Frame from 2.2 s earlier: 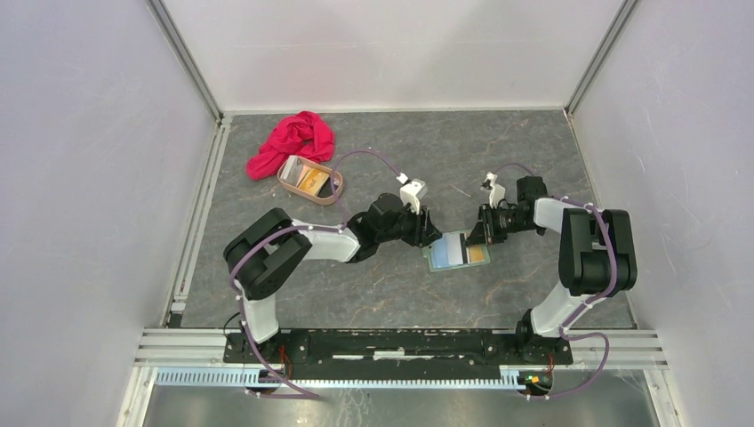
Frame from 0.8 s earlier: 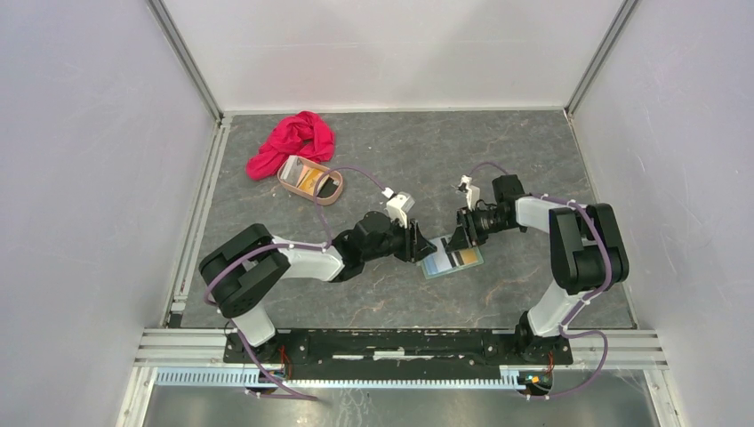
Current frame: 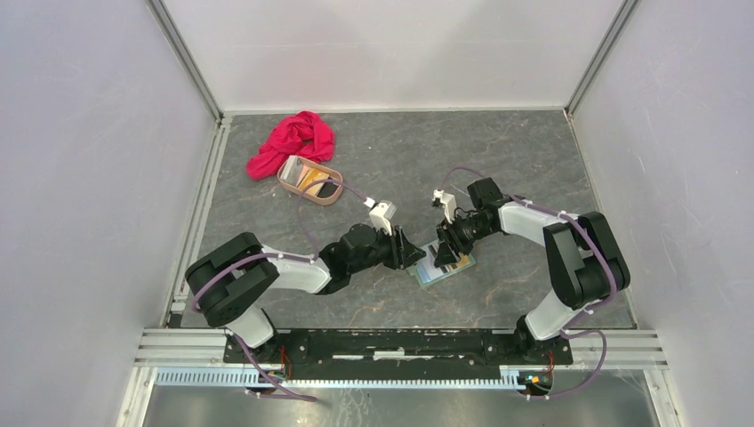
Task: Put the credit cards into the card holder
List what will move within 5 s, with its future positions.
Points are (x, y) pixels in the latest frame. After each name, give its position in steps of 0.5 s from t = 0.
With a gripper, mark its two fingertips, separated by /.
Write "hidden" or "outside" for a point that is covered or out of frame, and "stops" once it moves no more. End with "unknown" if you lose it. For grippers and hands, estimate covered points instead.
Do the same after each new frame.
robot's left gripper: (417, 250)/(425, 252) (409, 251)/(417, 253) (377, 232)/(394, 238) (380, 231)/(392, 233) (427, 264)/(431, 264) (429, 269)/(434, 269) (418, 269)/(425, 267) (419, 267)/(426, 265) stops
robot's right gripper: (435, 264)/(440, 256) (435, 266)/(441, 253) (437, 261)/(441, 246) (438, 253)/(439, 233) (443, 258)/(443, 258) stops

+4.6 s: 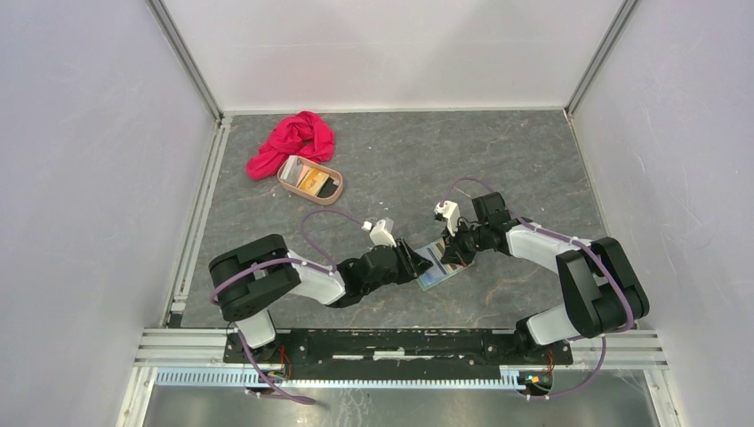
robot's left gripper: (425, 264)/(431, 262) (424, 264)/(430, 263) (432, 257)/(437, 255) (438, 253)/(444, 250) (445, 248)/(450, 246) (446, 242)/(452, 240) (413, 214)/(427, 217) (328, 174)/(360, 181) (287, 153)/(319, 156) (284, 158)/(311, 165) (278, 165)/(299, 171)
robot's right gripper: (441, 260)/(441, 260) (442, 255)/(442, 255) (448, 247)/(448, 246) (449, 251)/(449, 250) (450, 249)/(451, 249) (472, 228)/(473, 226) (456, 251)/(457, 244) (455, 252)/(456, 244) (448, 223)/(449, 213) (447, 232)/(448, 223) (446, 236)/(448, 227)

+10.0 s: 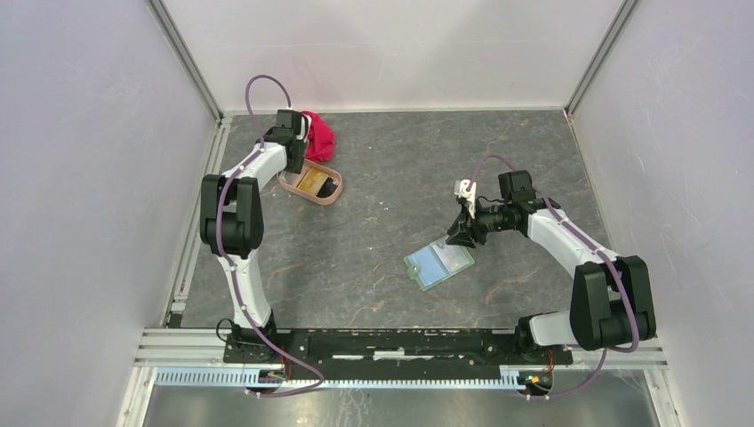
silver credit card: (293, 170) (292, 170) (291, 170) (290, 170) (290, 165) (307, 150) (337, 176) (295, 160) (290, 171) stops
robot's left gripper: (280, 167)/(291, 170) (279, 164)/(290, 167) (285, 165)/(288, 165) (290, 166)/(290, 166) (291, 163)/(291, 163) (305, 145)/(305, 145) (331, 171)/(331, 171) (297, 160)/(297, 160) (295, 169)/(295, 169) stops

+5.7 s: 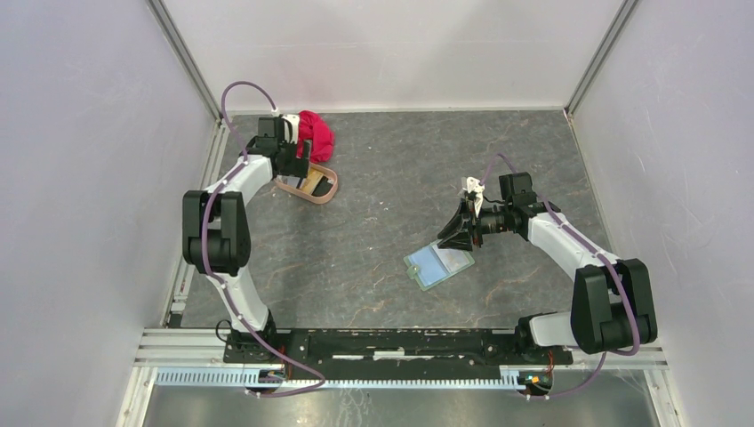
white credit card with gold print: hidden hidden hidden hidden hidden (279, 170) (277, 168) (277, 166) (282, 145) (343, 174) (408, 213)
robot's left gripper: (273, 167)/(301, 171) (264, 159)/(293, 162) (266, 169)/(288, 172) (265, 170)/(285, 172) (265, 168)/(283, 170) (267, 165)/(280, 167) (274, 164)/(277, 165) (279, 164)/(279, 164) (280, 150)/(280, 150) (349, 176)/(349, 176) (403, 223)/(403, 223)
robot's right gripper: (438, 244)/(438, 236) (438, 245)/(438, 237) (438, 245)/(438, 237) (438, 245)/(438, 237) (438, 246)/(438, 238) (438, 246)/(438, 238) (438, 246)/(438, 238) (438, 246)/(437, 238) (438, 246)/(438, 238) (447, 237)/(447, 227) (452, 236)/(452, 223)

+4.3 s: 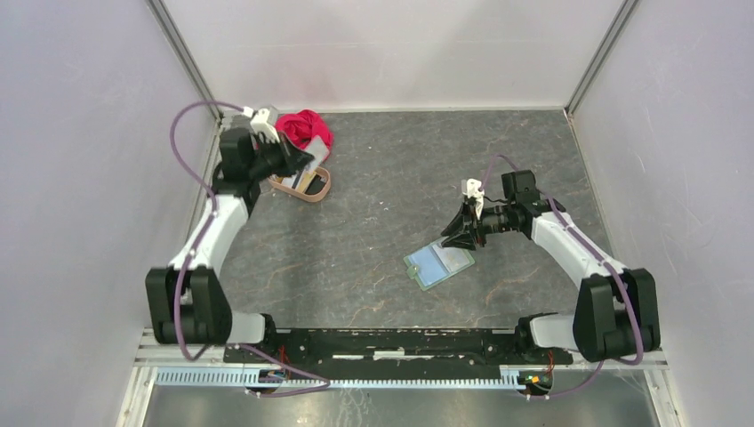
white credit card with gold print: (315, 153) (400, 214) (422, 210) (438, 205) (442, 202) (443, 203) (445, 205) (442, 213) (436, 230) (434, 235) (414, 247)
robot's left gripper: (314, 157)/(314, 157) (395, 216)/(395, 216) (415, 220)/(415, 220) (434, 208)/(434, 208) (438, 207)/(438, 207) (440, 207)/(440, 207) (442, 210)/(442, 210) (431, 206)/(438, 212) (410, 205)/(425, 222) (427, 237)/(431, 243) (413, 248)/(413, 248)
robot's right gripper: (442, 243)/(442, 234) (452, 231)/(452, 219) (448, 251)/(447, 236) (446, 228)/(446, 217) (445, 217)/(445, 216) (444, 220)/(444, 216) (444, 217)/(444, 214) (443, 219)/(443, 219) (437, 242)/(437, 242) (436, 243)/(436, 243) (452, 224)/(462, 201)

